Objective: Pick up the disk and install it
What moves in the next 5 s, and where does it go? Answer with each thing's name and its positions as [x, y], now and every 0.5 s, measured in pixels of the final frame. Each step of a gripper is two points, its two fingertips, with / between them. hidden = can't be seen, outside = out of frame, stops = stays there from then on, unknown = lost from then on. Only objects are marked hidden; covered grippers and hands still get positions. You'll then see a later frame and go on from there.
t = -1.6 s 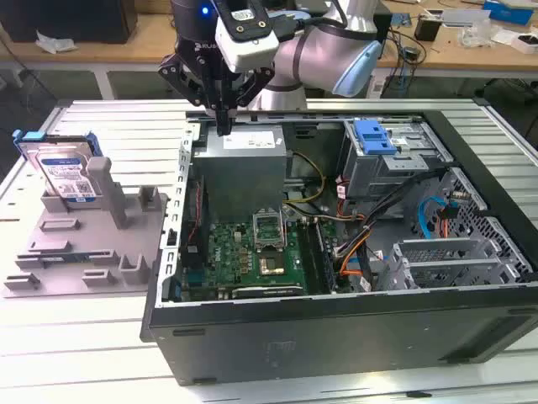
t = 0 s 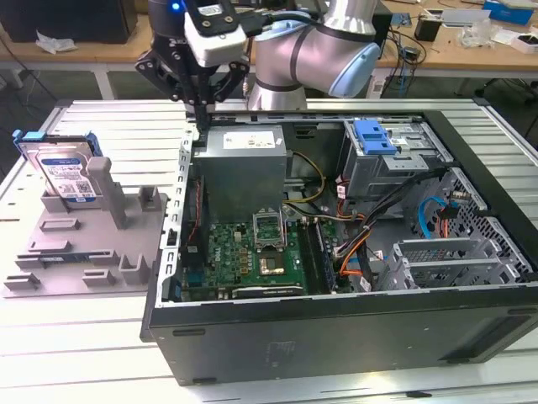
gripper: [205, 125]/[204, 125] [186, 124]/[186, 124] [168, 123]/[168, 123] [151, 122]/[150, 122] [137, 122]/[137, 122] [118, 122]/[118, 122] [104, 122]/[103, 122] [92, 121]/[92, 121] [81, 121]/[81, 121] [70, 121]/[70, 121] [64, 121]/[64, 121]

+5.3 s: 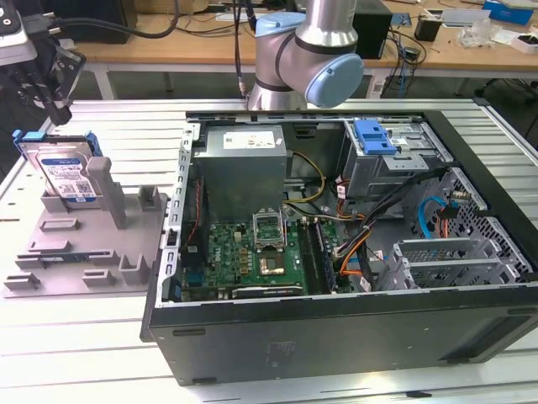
gripper: [61, 120]/[61, 120] [62, 120]/[61, 120] [62, 120]/[61, 120] [62, 119]/[61, 119] [62, 117]/[62, 117] [63, 115]/[62, 115] [60, 113]/[59, 113] [53, 112]/[52, 112] [51, 113]/[50, 113] [48, 114]/[48, 114] [48, 115]/[45, 115]

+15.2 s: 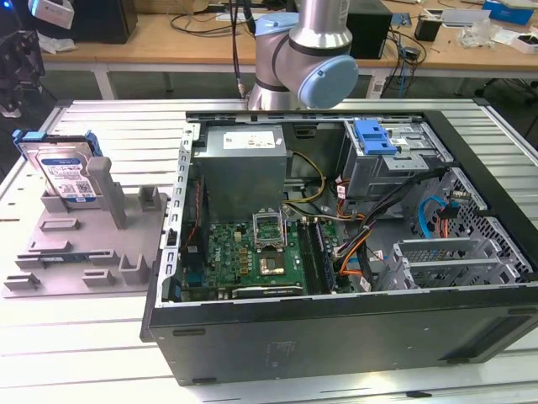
gripper: [38, 111]/[25, 127] [37, 112]/[23, 128] [37, 113]/[23, 129] [37, 113]/[23, 129] [37, 113]/[23, 129] [36, 114]/[24, 130] [36, 114]/[24, 130] [37, 116]/[26, 132] [38, 117]/[27, 134] stops

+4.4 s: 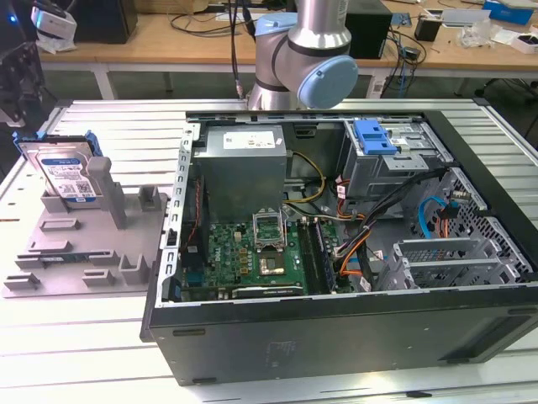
gripper: [39, 119]/[28, 135] [39, 121]/[28, 137] [39, 122]/[29, 138] [39, 123]/[29, 139] [39, 124]/[29, 140] [40, 126]/[30, 142] [40, 127]/[30, 143] [40, 128]/[31, 144] stops

